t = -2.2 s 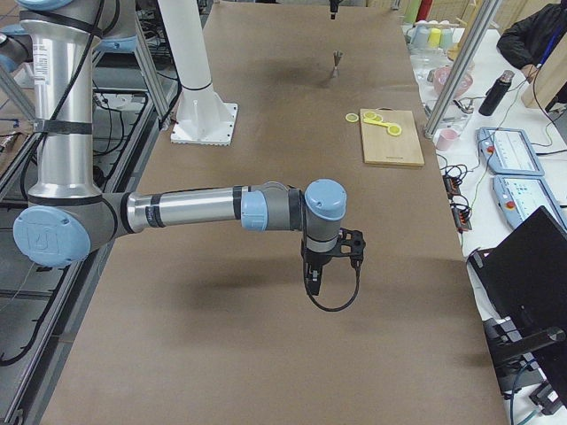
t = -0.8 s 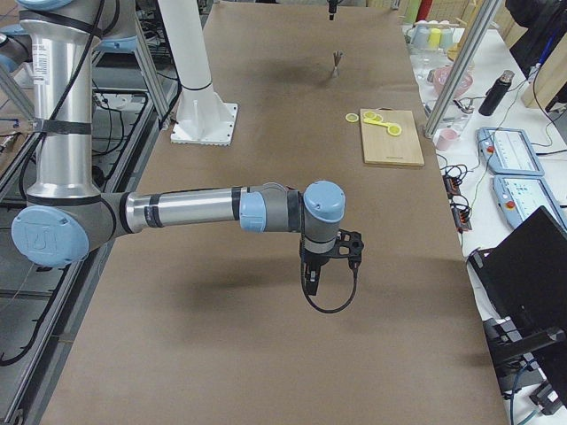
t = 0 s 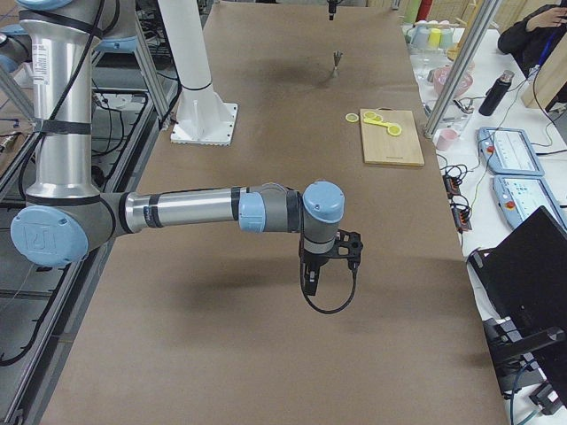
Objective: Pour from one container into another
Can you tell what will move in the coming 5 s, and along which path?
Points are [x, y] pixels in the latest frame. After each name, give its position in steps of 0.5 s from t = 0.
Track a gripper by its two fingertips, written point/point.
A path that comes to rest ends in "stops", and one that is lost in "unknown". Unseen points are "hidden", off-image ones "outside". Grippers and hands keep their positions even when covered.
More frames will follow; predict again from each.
robot's left gripper: [333, 14]/[330, 21] [333, 15]/[330, 21] [333, 16]/[330, 22] [334, 18]/[330, 24] [337, 19]/[329, 27] [338, 15]/[328, 24] [340, 10]/[330, 21] [342, 2]/[332, 15] [340, 2]/[331, 15] [332, 11]/[326, 23] [314, 31]/[310, 40]
robot's right gripper: [312, 261]/[309, 291] [312, 261]/[309, 291] [312, 262]/[309, 292] [312, 262]/[309, 292] [331, 248]/[334, 277] [336, 225]/[345, 253] [331, 209]/[347, 231] [328, 199]/[347, 217] [317, 190]/[338, 205] [310, 189]/[334, 199] [309, 196]/[334, 201]

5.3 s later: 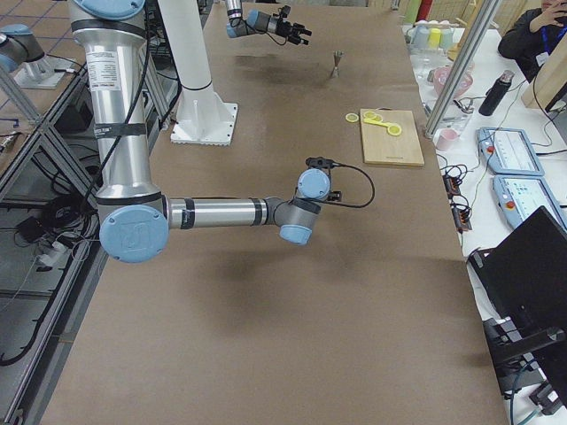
robot's left gripper: [311, 35]/[308, 43] [312, 37]/[311, 48] [315, 41]/[315, 51] [319, 46]/[321, 56] [326, 51]/[330, 61] [334, 55]/[338, 65] [336, 57]/[340, 67] [337, 60]/[340, 68] [340, 63]/[341, 65] [342, 61]/[343, 63] [347, 63]/[348, 66]
robot's right gripper: [308, 195]/[332, 198] [312, 193]/[336, 194] [307, 192]/[331, 193] [306, 191]/[329, 192] [314, 188]/[337, 189] [315, 188]/[336, 189] [315, 189]/[334, 190] [312, 190]/[331, 190] [312, 190]/[328, 191] [314, 190]/[326, 190] [320, 188]/[332, 189]

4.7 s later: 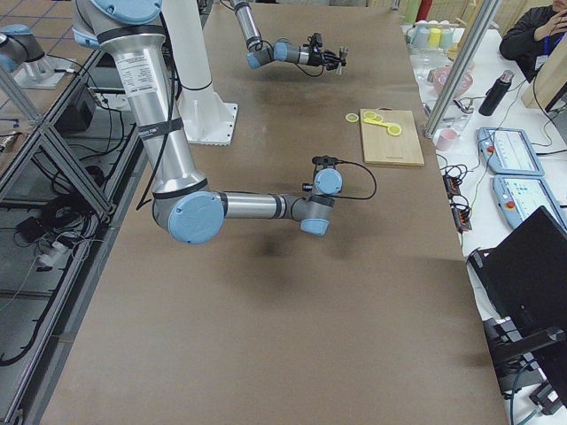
steel jigger: [342, 60] [344, 68] [344, 70] [339, 72] [332, 74] [316, 84] hidden hidden hidden hidden hidden
small clear glass cup: hidden hidden hidden hidden hidden hidden hidden [317, 132] [317, 125] [318, 116] [318, 107]
robot's left gripper: [345, 61]/[345, 63] [348, 68]/[348, 71] [347, 72]/[347, 75] [341, 78]/[341, 81] [337, 74]/[336, 76] [320, 86]/[318, 89] [316, 92]/[314, 95] [316, 96]/[314, 99] stops
robot's right gripper: [315, 190]/[327, 190] [323, 186]/[335, 187] [331, 170]/[344, 171] [332, 149]/[345, 150] [326, 142]/[338, 143] [323, 142]/[335, 144] [322, 140]/[335, 141] [314, 133]/[326, 134] [307, 123]/[319, 124] [309, 116]/[322, 118] [312, 107]/[325, 109]

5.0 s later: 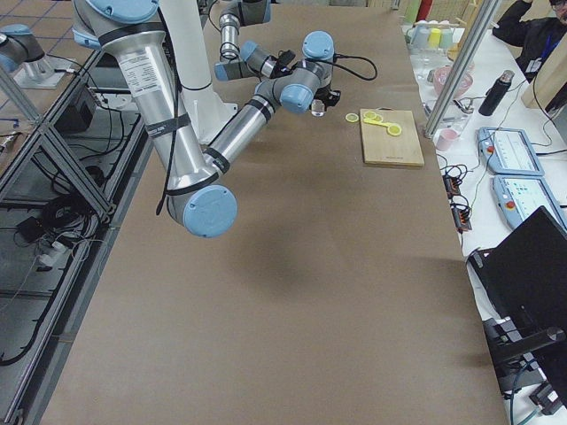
small clear glass cup: [318, 107] [316, 103] [314, 99] [313, 95] [314, 93] [316, 91] stops
robot's right gripper: [312, 108]/[325, 109] [309, 103]/[322, 104] [308, 102]/[321, 102] [305, 96]/[318, 96] [306, 93]/[318, 94] [309, 93]/[322, 94] stops

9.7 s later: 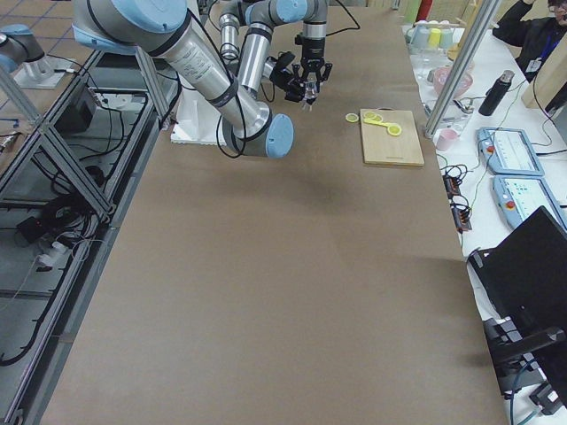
steel jigger: [310, 97] [310, 97] [310, 97] hidden hidden hidden hidden hidden hidden [326, 55] [323, 52]
small clear glass cup: [311, 90] [311, 91] [310, 92] [312, 95] [315, 99] [317, 107] [315, 122] hidden hidden hidden hidden
robot's left gripper: [315, 99]/[313, 102] [315, 99]/[313, 102] [315, 99]/[312, 102] [315, 99]/[313, 102] [317, 98]/[314, 101] [326, 90]/[323, 93] [330, 80]/[327, 83] [332, 73]/[329, 75] [332, 63]/[330, 66] [330, 58]/[327, 61] [321, 54]/[319, 56]
robot's right gripper: [304, 94]/[316, 94] [305, 95]/[317, 95] [304, 97]/[316, 96] [305, 98]/[318, 98] [308, 100]/[321, 99] [311, 112]/[324, 111] [307, 129]/[320, 128] [309, 149]/[323, 148] [316, 173]/[329, 172] [316, 190]/[329, 189] [315, 206]/[327, 203]

